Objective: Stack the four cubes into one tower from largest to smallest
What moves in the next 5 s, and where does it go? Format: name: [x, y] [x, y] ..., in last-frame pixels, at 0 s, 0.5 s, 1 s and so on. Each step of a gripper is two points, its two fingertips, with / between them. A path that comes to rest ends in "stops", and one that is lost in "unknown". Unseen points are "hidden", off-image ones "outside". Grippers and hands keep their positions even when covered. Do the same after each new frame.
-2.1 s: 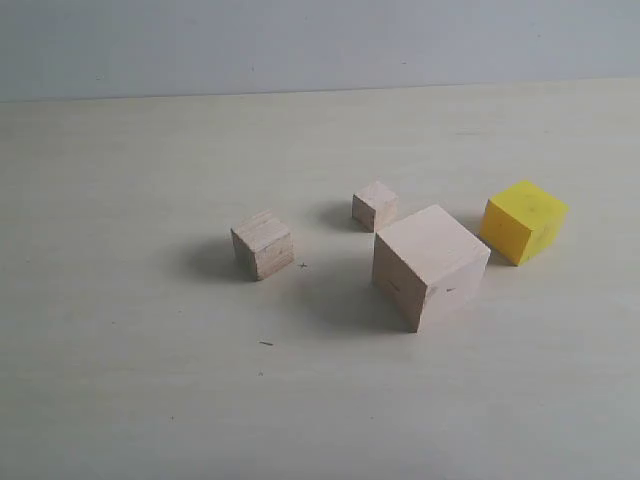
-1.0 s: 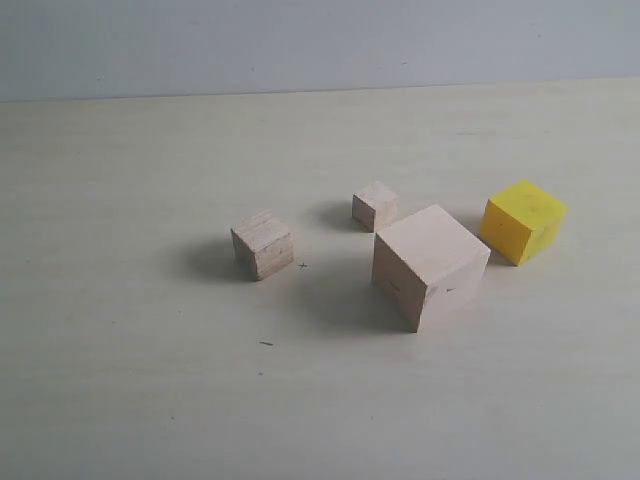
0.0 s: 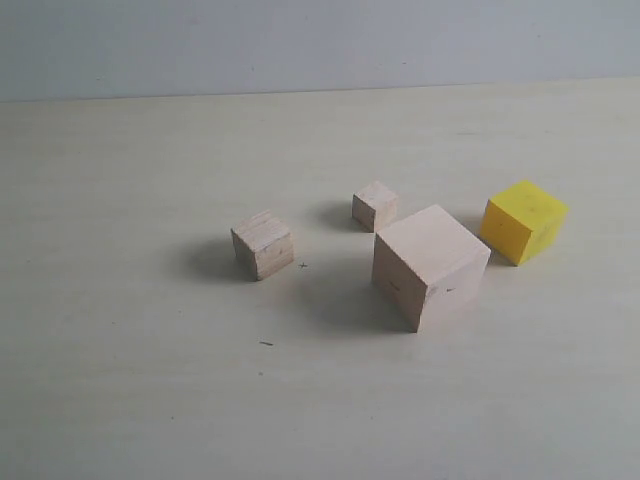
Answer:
large wooden cube: [430, 266] [430, 266] [430, 266] [430, 266] [417, 269] [394, 275] [379, 276] [356, 281] [324, 287] [284, 282] [237, 270]
medium wooden cube: [262, 244] [262, 244] [262, 244] [262, 244] [262, 244] [262, 244] [262, 244] [262, 244] [262, 244] [259, 242] [246, 233]
robot's right gripper: outside [551, 165]/[552, 165] [508, 180]/[508, 180] [521, 229]/[521, 229] [500, 238]/[500, 238] [431, 248]/[431, 248] [434, 241]/[435, 241] [413, 269]/[413, 269] [372, 293]/[373, 293] [334, 302]/[334, 302] [272, 258]/[272, 258]

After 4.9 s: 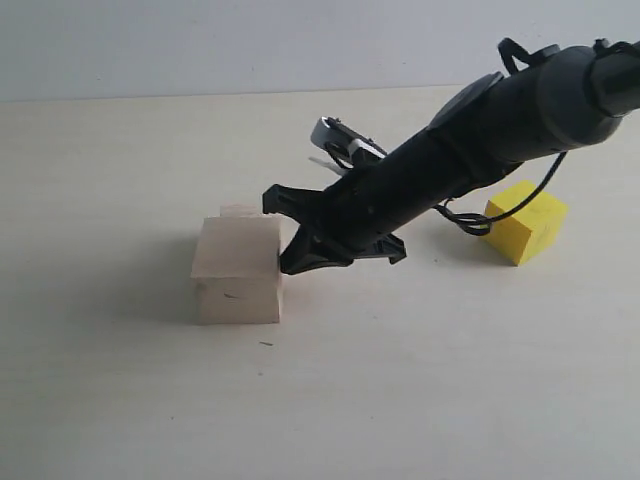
large wooden cube: [238, 270] [232, 269] [229, 269] [232, 261] [236, 247] [260, 223] stops
medium wooden cube: [246, 233] [245, 233] hidden hidden hidden hidden [258, 196] stops
robot's right gripper: [282, 267]/[282, 267] [308, 231]/[308, 231] [216, 327]/[216, 327] [169, 316]/[169, 316] [187, 284]/[187, 284] [241, 254]/[241, 254] [229, 155]/[229, 155] [248, 137]/[248, 137] [334, 68]/[335, 68] [421, 61]/[421, 61] [421, 62]/[421, 62]

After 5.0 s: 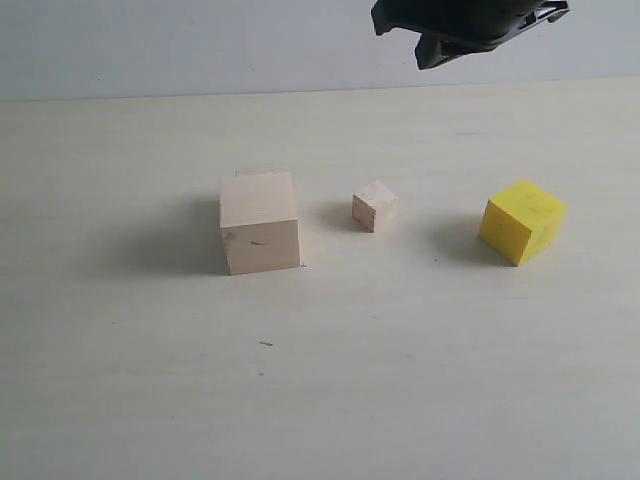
large wooden cube: [260, 223] [260, 223] [260, 223] [260, 223] [260, 223] [261, 223] [261, 223] [267, 222] [275, 222] [283, 221] [283, 221]
medium wooden cube: [258, 196] [258, 196] [258, 196] [258, 196] [241, 194] [221, 192] [200, 190] [188, 187] [177, 184] [167, 181] [167, 181]
robot's left gripper: outside outside [47, 11]/[48, 11] [215, 93]/[216, 93] [253, 120]/[253, 119] [282, 159]/[282, 158] [252, 198]/[253, 198] [195, 169]/[195, 169] [198, 222]/[198, 221] [238, 214]/[238, 214] [209, 204]/[210, 204]
robot's right gripper: [421, 62]/[421, 62] [419, 65]/[419, 65] [432, 72]/[433, 72] [438, 79]/[439, 79] [439, 80]/[439, 80] [439, 81]/[439, 80] [440, 83]/[440, 83] [440, 83]/[440, 83] [401, 170]/[401, 170] [374, 191]/[374, 191] [416, 139]/[416, 139]

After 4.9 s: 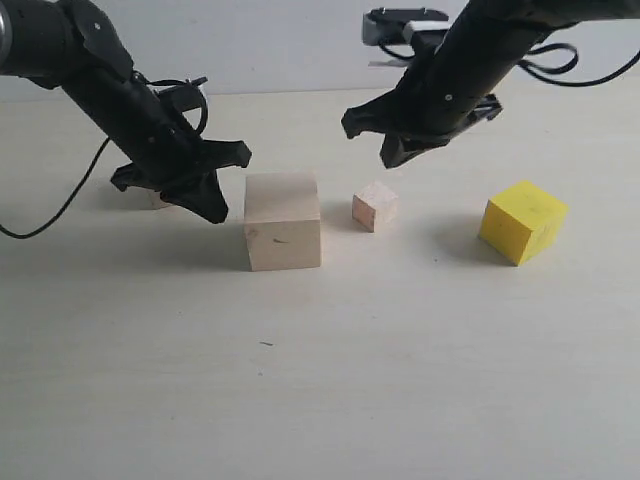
yellow cube: [523, 222] [523, 222] [523, 222] [523, 222] [523, 222] [525, 222] [518, 225] [531, 230] [504, 102] [373, 113] [338, 143]
robot's left gripper: [220, 216]/[220, 216] [155, 167]/[156, 167] [137, 218]/[138, 218] [160, 223]/[160, 223] [159, 228]/[160, 228] [156, 230]/[157, 230] [155, 229]/[156, 229] [154, 230]/[155, 230] [145, 228]/[146, 228] [133, 212]/[134, 213] [127, 206]/[127, 206]
robot's right gripper: [389, 162]/[389, 162] [495, 136]/[496, 136] [489, 188]/[553, 158] [517, 174]/[583, 141] [484, 214]/[540, 189] [494, 219]/[550, 200] [486, 234]/[537, 218] [504, 238]/[550, 225] [471, 108]/[524, 101] [337, 117]/[401, 108] [300, 143]/[364, 143]

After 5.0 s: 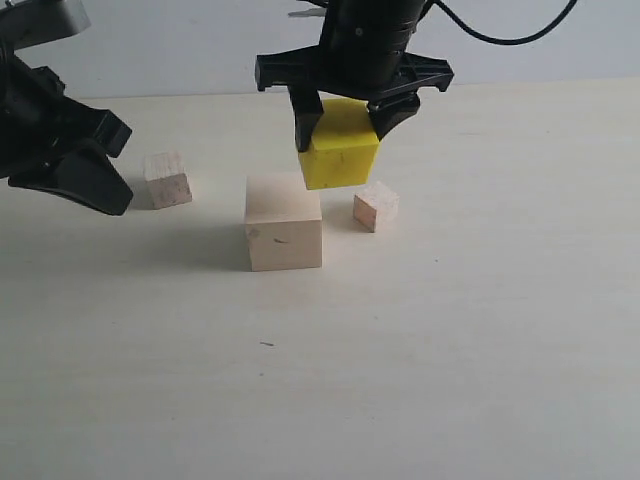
yellow cube: [338, 143] [281, 151] [283, 160] [284, 168] [284, 176] stops
robot's left gripper: [127, 206]/[127, 206] [125, 201]/[125, 201] [124, 195]/[125, 195] [123, 194]/[123, 194] [121, 194]/[122, 194] [119, 197]/[120, 197] [119, 197]/[119, 197] [119, 196]/[120, 196] [87, 160]/[88, 160] [91, 143]/[92, 143] [81, 140]/[116, 169]
robot's right gripper: [300, 143]/[364, 143] [245, 149]/[309, 151] [249, 168]/[311, 172] [251, 169]/[312, 173] [251, 173]/[315, 176] [248, 174]/[313, 178] [245, 161]/[312, 168] [281, 69]/[331, 71] [415, 16]/[415, 16] [464, 264]/[465, 264] [474, 281]/[475, 281]

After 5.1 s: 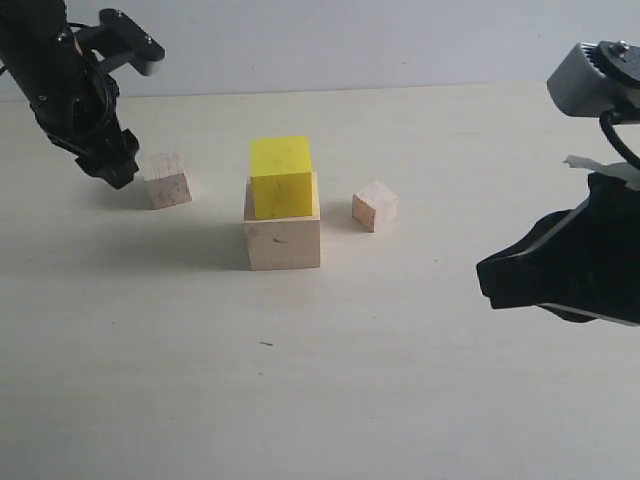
medium wooden cube: [167, 181] [167, 181] [167, 181] [167, 181] [167, 181] [167, 181] [167, 180] [158, 186] [142, 203] [117, 192] [124, 147]
robot's left gripper: [86, 141]/[122, 180] [97, 134]/[130, 183] [111, 124]/[137, 176] [116, 113]/[146, 173] [127, 124]/[155, 183] [141, 117]/[168, 176] [148, 144]/[173, 200] [144, 160]/[161, 200] [122, 175]/[140, 215] [93, 163]/[131, 195] [88, 134]/[150, 138]
robot's right gripper: [474, 283]/[475, 283] [474, 283]/[474, 283] [474, 283]/[474, 283] [474, 284]/[475, 284] [475, 291]/[476, 290] [477, 299]/[478, 299] [478, 299]/[478, 299] [478, 299]/[478, 299] [478, 300]/[478, 300] [481, 298]/[481, 298] [480, 294]/[480, 293]

